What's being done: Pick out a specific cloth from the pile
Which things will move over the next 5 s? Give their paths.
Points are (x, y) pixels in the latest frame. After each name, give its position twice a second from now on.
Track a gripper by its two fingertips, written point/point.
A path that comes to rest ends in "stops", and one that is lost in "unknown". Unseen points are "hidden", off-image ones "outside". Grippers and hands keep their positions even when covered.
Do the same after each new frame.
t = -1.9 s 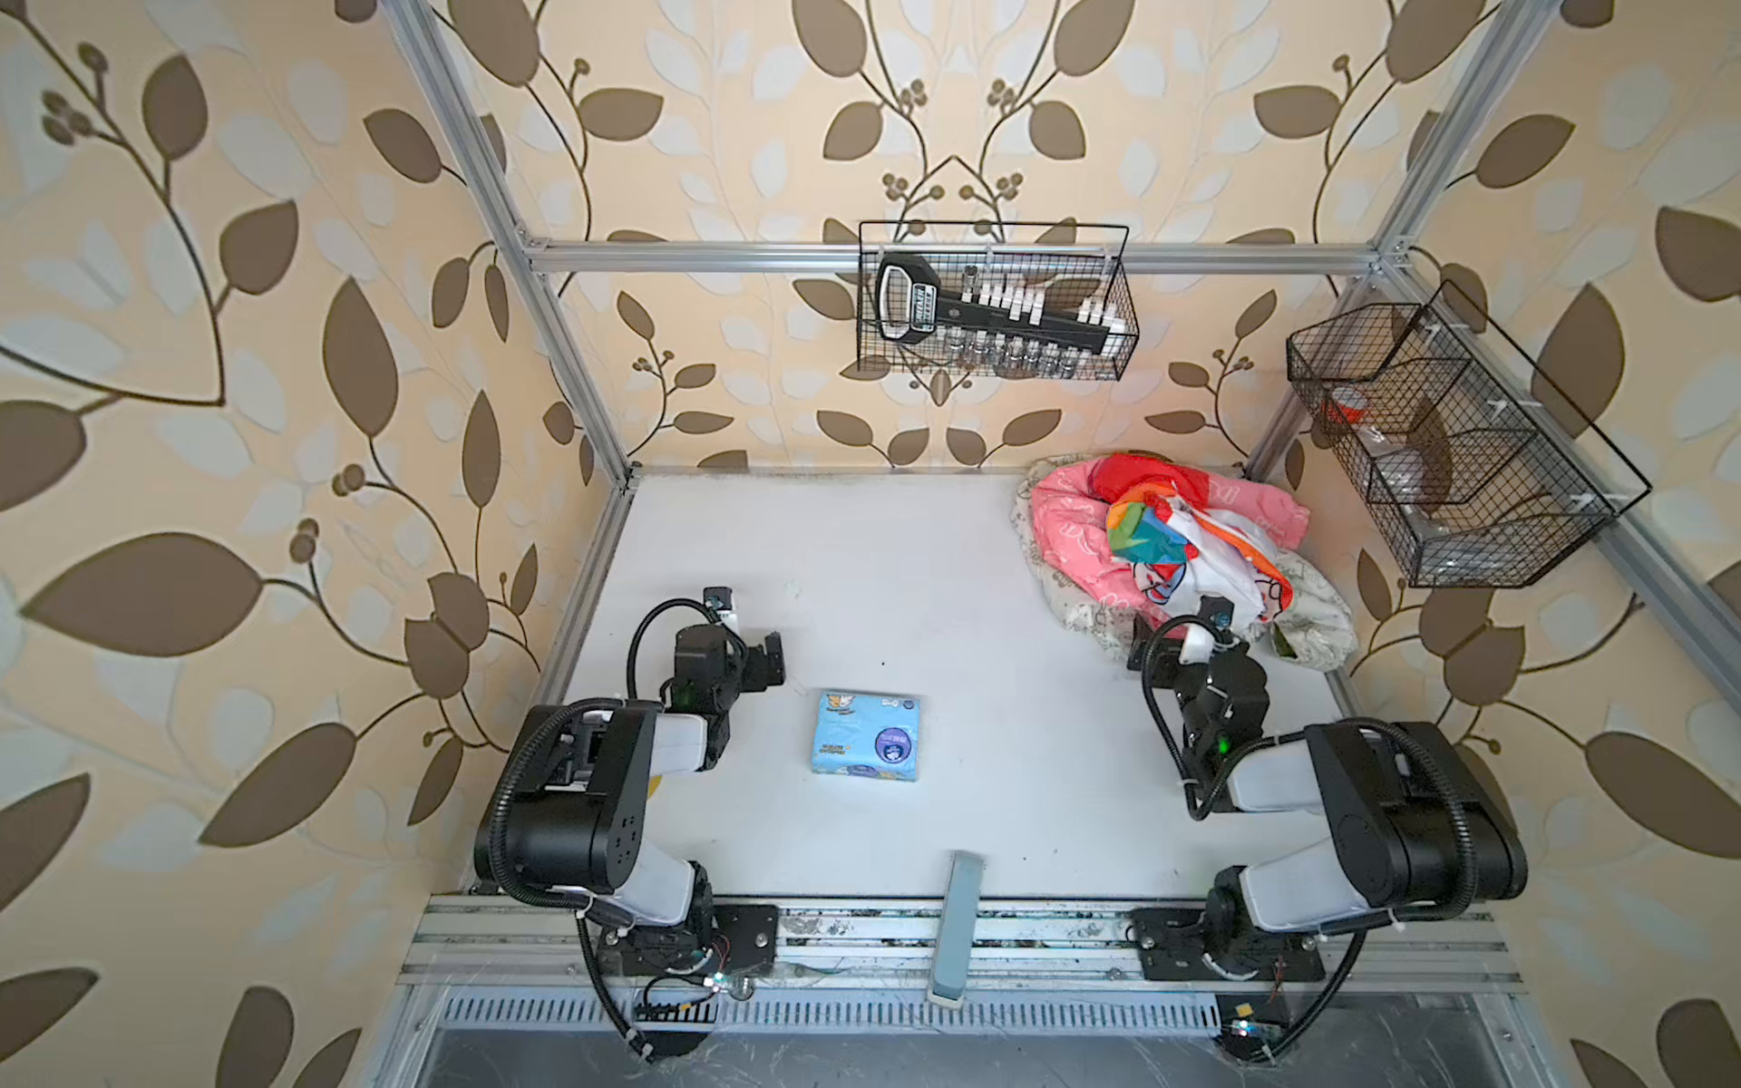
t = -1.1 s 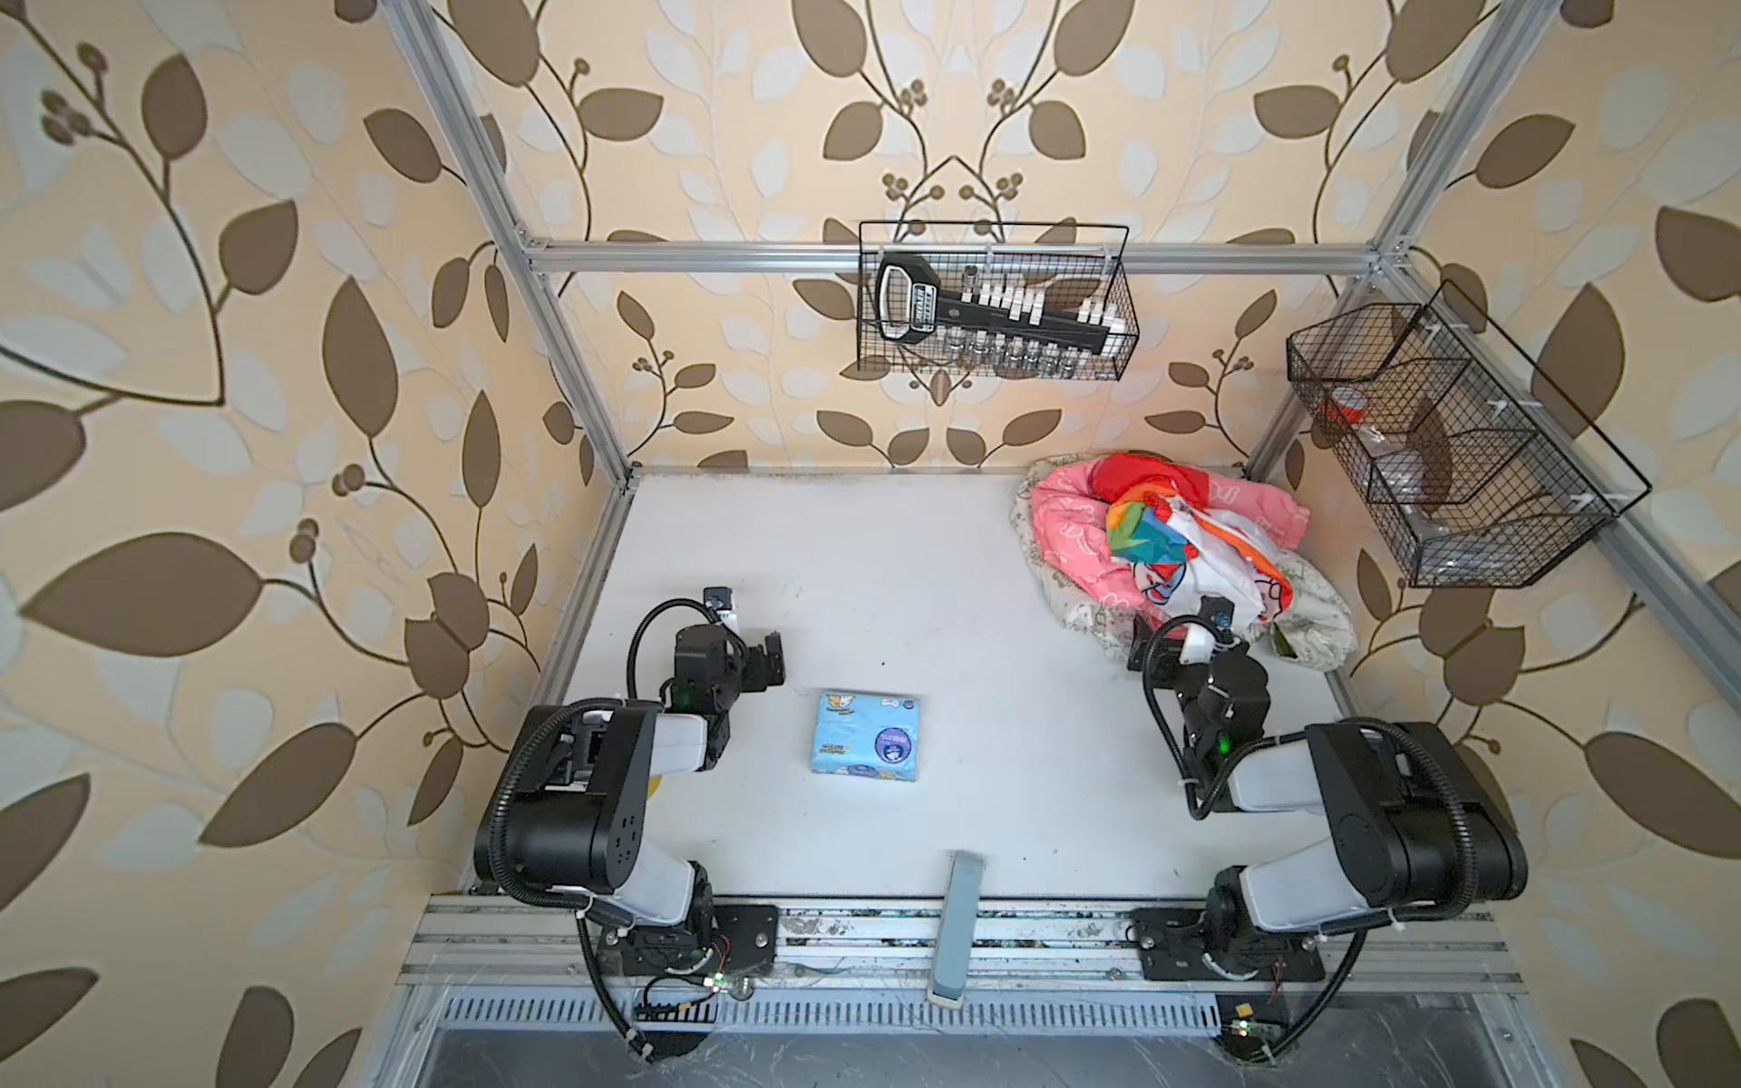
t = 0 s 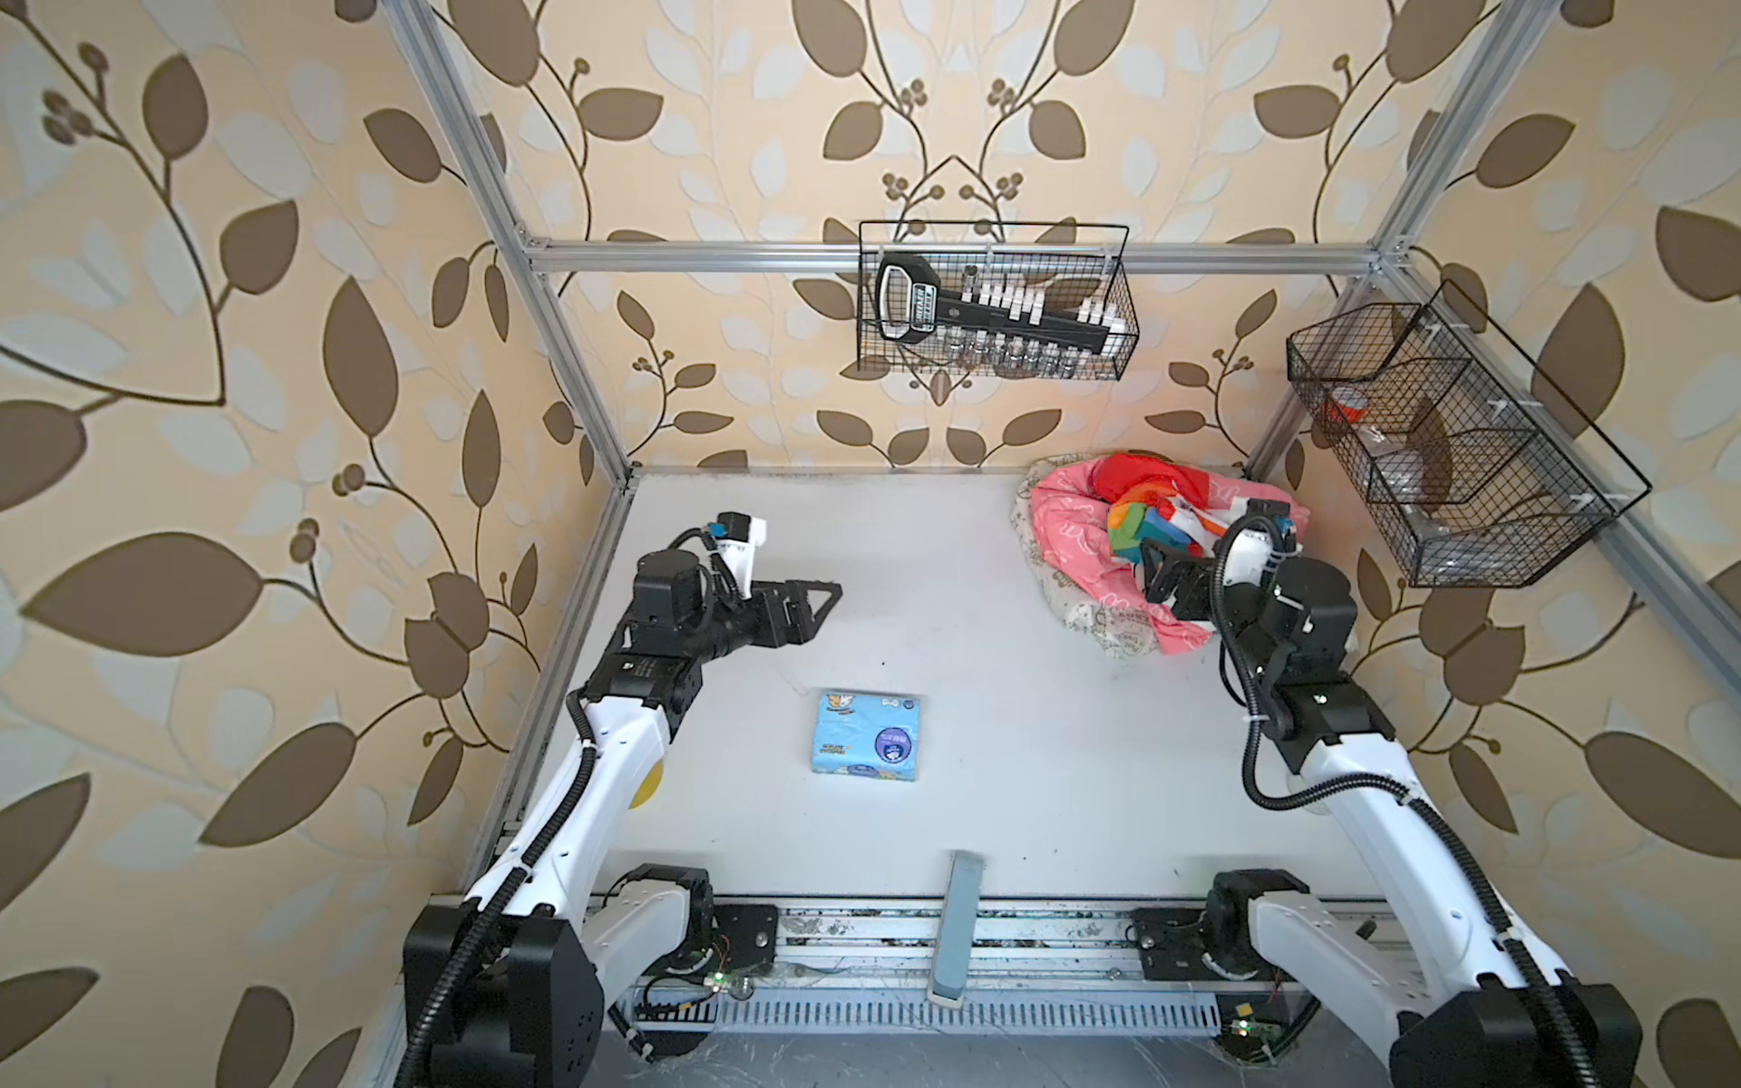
pink printed cloth: (1132, 541) (1132, 541) (1132, 541) (1132, 541) (1132, 541) (1134, 539) (1142, 529) (1140, 487) (1124, 454) (1072, 422) (1000, 453)
rainbow, red and white cloth: (1186, 539) (1186, 539) (1186, 539) (1186, 539) (1186, 539) (1190, 539) (1214, 552) (1235, 571) (1224, 571) (1194, 582) (1187, 577)
left gripper: (841, 588)/(772, 582) (903, 658)/(862, 636) (906, 658)/(865, 636) (910, 676)/(872, 650) (911, 682)/(873, 653) (913, 689)/(875, 655) (914, 693)/(874, 656) (911, 694)/(870, 653) stops
right gripper: (1145, 552)/(1224, 552) (1028, 552)/(1085, 552) (1020, 539)/(1075, 536) (1034, 554)/(1081, 547) (1049, 555)/(1074, 549) (1059, 535)/(1074, 532) (1095, 461)/(1109, 461) (1134, 329)/(1148, 332) (1162, 275)/(1170, 286) (1156, 231)/(1175, 229) (1080, 217)/(1099, 209)

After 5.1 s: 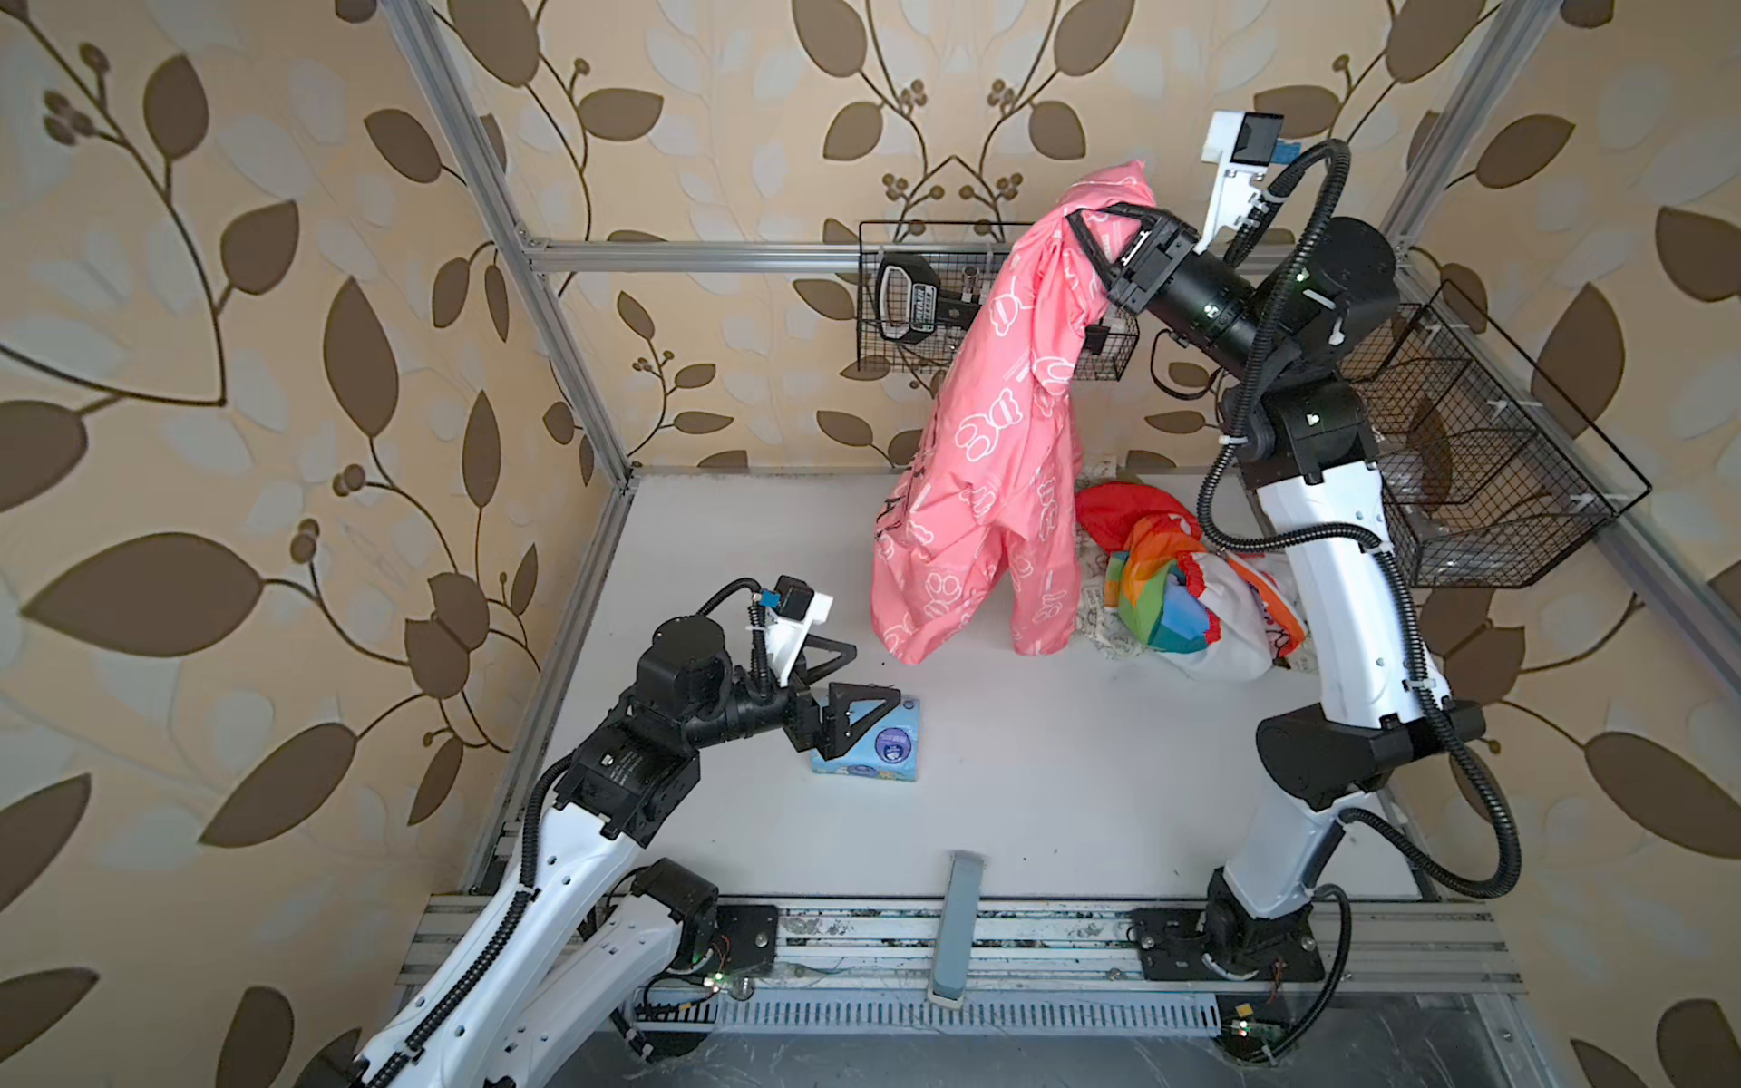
pink printed cloth: (990, 457) (889, 503) (835, 541) (837, 532) (833, 543) (832, 558) (827, 564) (807, 569) (779, 573) (760, 577) (764, 579)
left gripper: (900, 696)/(857, 653) (898, 710)/(854, 656) stops
right gripper: (1069, 215)/(1088, 207) (911, 288)/(928, 280) (822, 364)/(838, 354) (827, 355)/(844, 346) (825, 429)/(843, 421) (838, 513)/(854, 503) (856, 568)/(870, 557) (830, 603)/(843, 587) (814, 600)/(826, 584) (802, 603)/(817, 587) (800, 596)/(824, 582)

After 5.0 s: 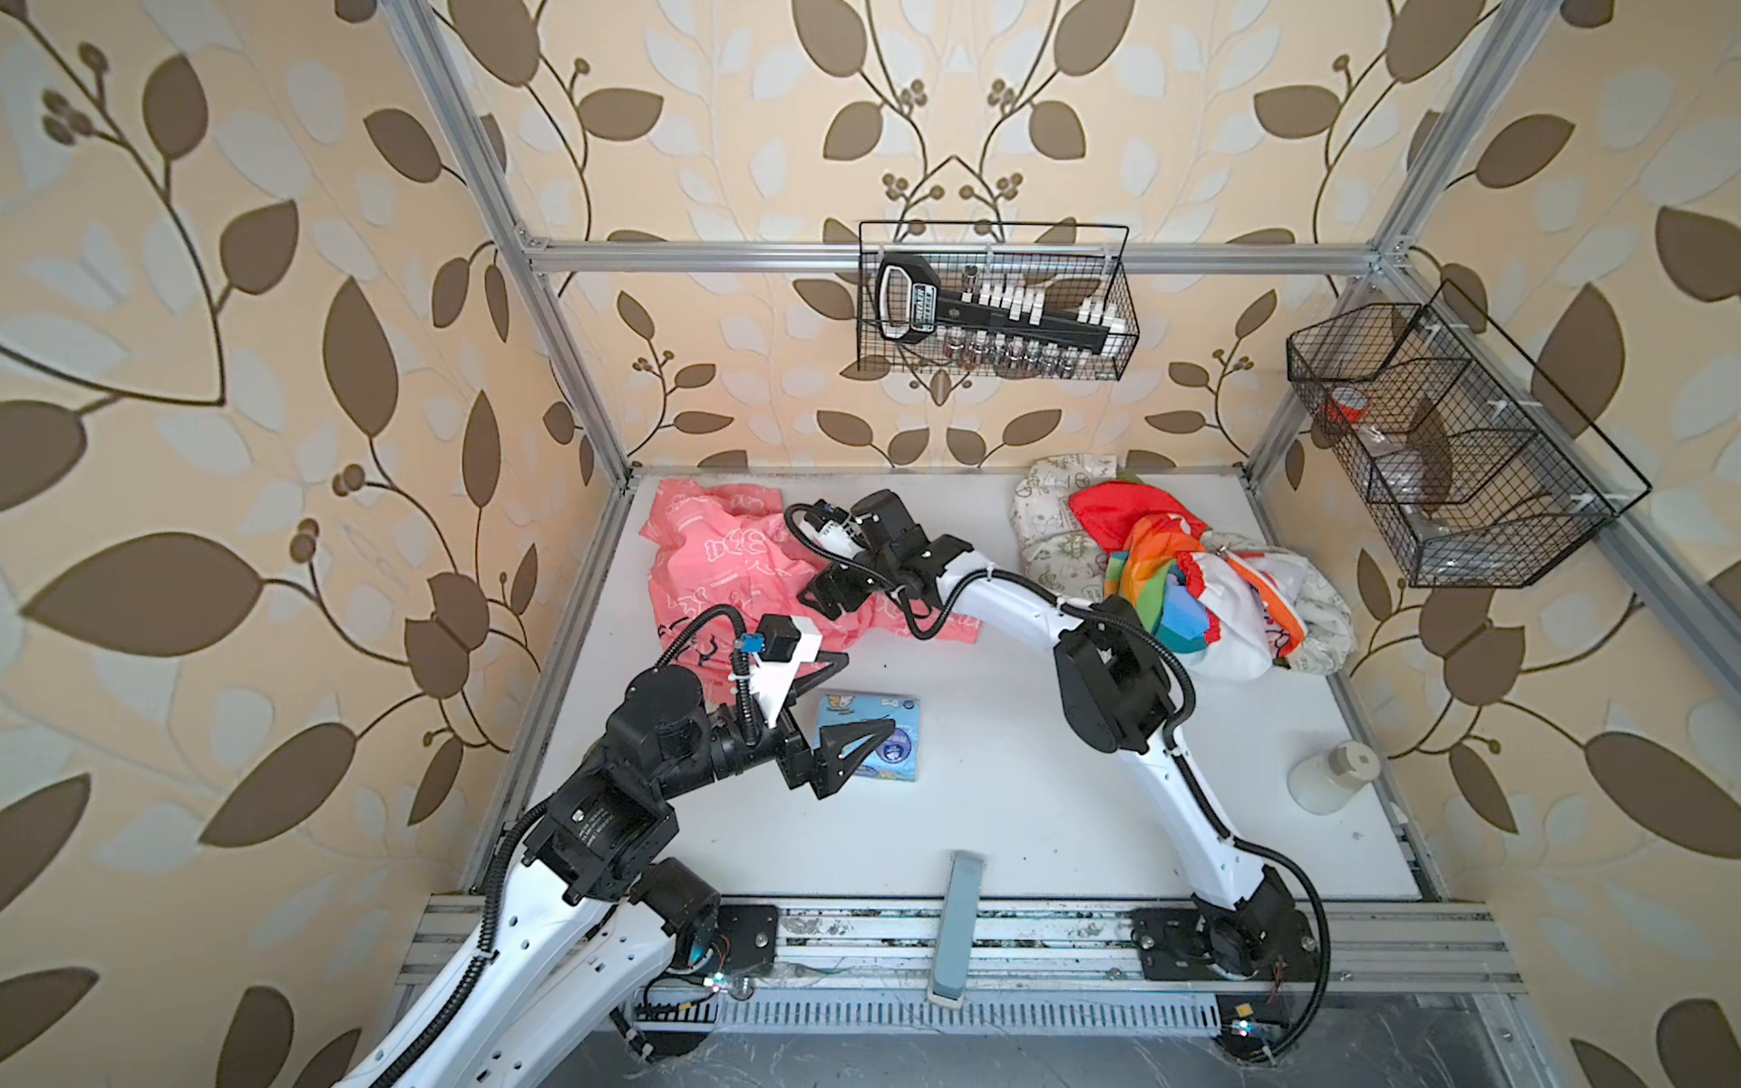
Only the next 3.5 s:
left gripper: (895, 724)/(849, 658) (865, 675)/(800, 631) (781, 628)/(670, 634) (769, 650)/(667, 653) stops
right gripper: (800, 596)/(824, 582) (887, 550)/(930, 539) (1044, 596)/(1115, 596) (1091, 640)/(1177, 642) (1138, 654)/(1233, 657) stops

